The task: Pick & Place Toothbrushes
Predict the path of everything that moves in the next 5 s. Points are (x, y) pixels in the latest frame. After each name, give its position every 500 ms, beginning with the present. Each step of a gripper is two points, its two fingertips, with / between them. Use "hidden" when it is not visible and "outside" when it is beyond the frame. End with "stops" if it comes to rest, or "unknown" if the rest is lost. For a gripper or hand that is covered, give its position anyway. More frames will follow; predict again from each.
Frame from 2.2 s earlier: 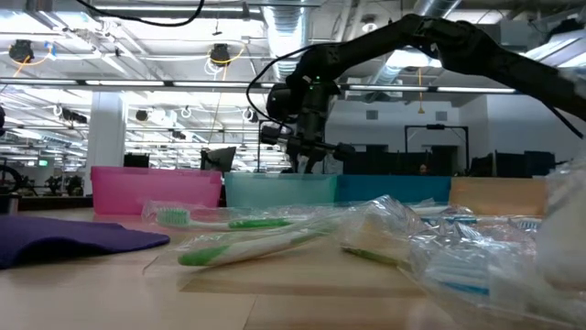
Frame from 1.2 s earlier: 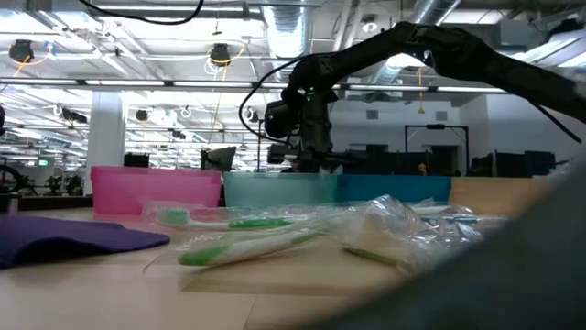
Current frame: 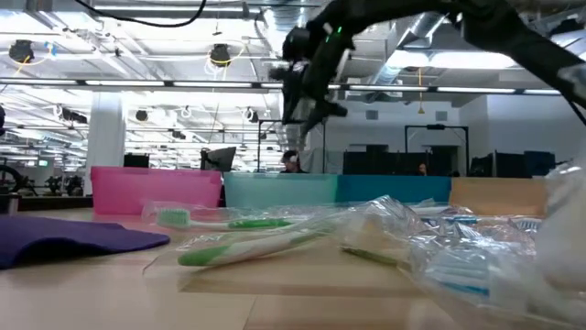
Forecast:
robot's left gripper: outside outside outside (173, 2)/outside (182, 14)/outside (246, 4)/outside (285, 12)/outside (329, 21)/(330, 12) (330, 127)/(331, 111) (338, 104)/(341, 88) (338, 106)/(341, 90)
robot's right gripper: (284, 125)/(301, 135) (292, 50)/(305, 65) outside outside outside outside outside outside outside outside outside

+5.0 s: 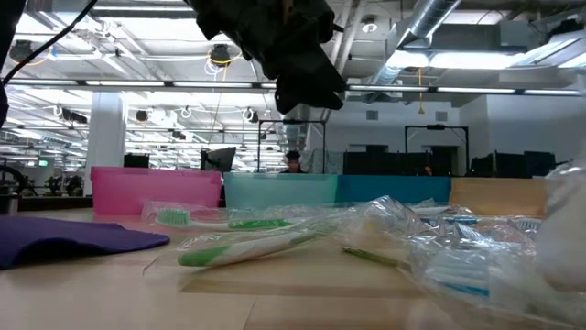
robot's left gripper: (338, 106)/(341, 90) (339, 106)/(342, 90) (338, 111)/(343, 97) (331, 128)/(334, 119) (327, 182)/(330, 175) (338, 172)/(341, 166) stops
robot's right gripper: outside outside outside (437, 49)/(436, 58) (423, 124)/(422, 130) (434, 183)/(432, 188) (412, 174)/(411, 180) (408, 174)/(407, 180) (414, 173)/(413, 179) stops

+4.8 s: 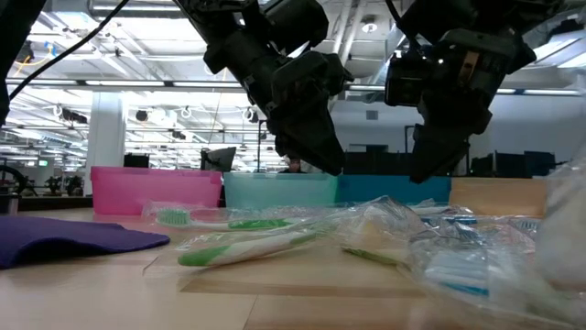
robot's left gripper: (337, 172)/(342, 164) (338, 171)/(343, 163) (347, 163)/(352, 155) (349, 161)/(356, 151) (355, 156)/(361, 146) (358, 153)/(364, 143) (361, 150)/(368, 139) (365, 146)/(371, 135) (368, 142)/(374, 131) (371, 139)/(377, 127) (371, 138)/(378, 127)
robot's right gripper: (416, 172)/(414, 178) (398, 160)/(397, 167) (386, 141)/(386, 150) (380, 105)/(378, 117) (359, 76)/(357, 89) (360, 74)/(359, 87) (360, 73)/(359, 87) (353, 63)/(352, 76) (348, 66)/(347, 79) (340, 68)/(340, 80) (338, 62)/(337, 74)

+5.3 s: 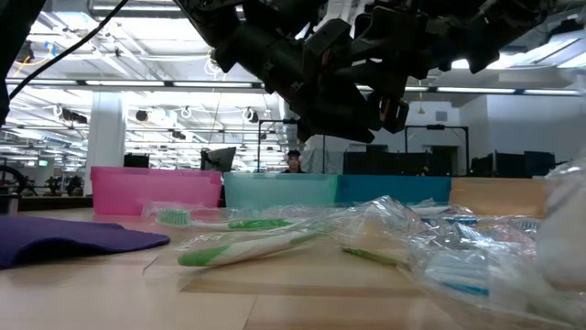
robot's left gripper: (371, 138)/(378, 126) (371, 138)/(378, 126) (372, 138)/(379, 126) (374, 134)/(381, 118) (301, 107)/(303, 91) (277, 4)/outside outside outside outside outside outside
robot's right gripper: (336, 61)/(335, 74) (335, 62)/(334, 75) (335, 63)/(334, 76) (341, 58)/(340, 71) (384, 60)/(382, 70) (374, 137)/(372, 143) (351, 107)/(351, 118) (370, 131)/(368, 147) (401, 177)/(394, 183) (412, 223)/(403, 222) (411, 227)/(406, 225)

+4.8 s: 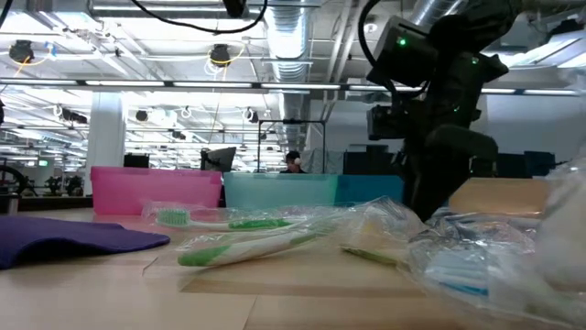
pale toothbrush in clear wrapper: (392, 217) (381, 205) (331, 142) (267, 39) hidden hidden hidden hidden hidden (267, 3) (268, 5)
robot's left gripper: outside outside outside outside outside outside outside outside outside outside (282, 2)/(282, 1)
robot's right gripper: (413, 226)/(405, 223) (404, 214)/(403, 214) (350, 149)/(350, 150) (267, 33)/(268, 37) outside outside outside outside outside outside/(278, 1) outside/(279, 0)

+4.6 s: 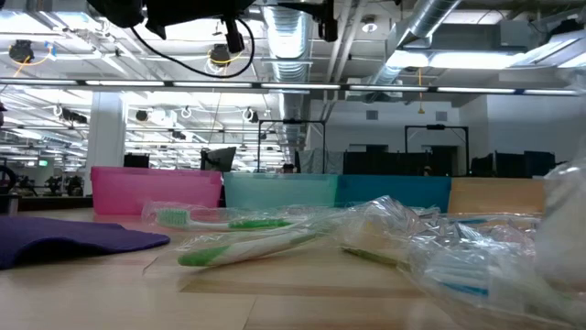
pale toothbrush in clear wrapper: (267, 3) (269, 5) (269, 5) (285, 24) (305, 92) (299, 153) (294, 172) (288, 182) (283, 188) (279, 187) hidden
robot's left gripper: outside (283, 2)/(283, 1) (281, 0)/outside (278, 15)/(277, 3) (253, 36)/(254, 13) outside outside outside outside outside outside
robot's right gripper: outside/(278, 1) outside/(279, 1) outside (278, 5)/(278, 8) (291, 114)/(292, 115) (276, 158)/(278, 159) (283, 184)/(285, 184) (280, 206)/(282, 206) (273, 202)/(283, 205) (264, 183)/(290, 192) (234, 108)/(259, 127)

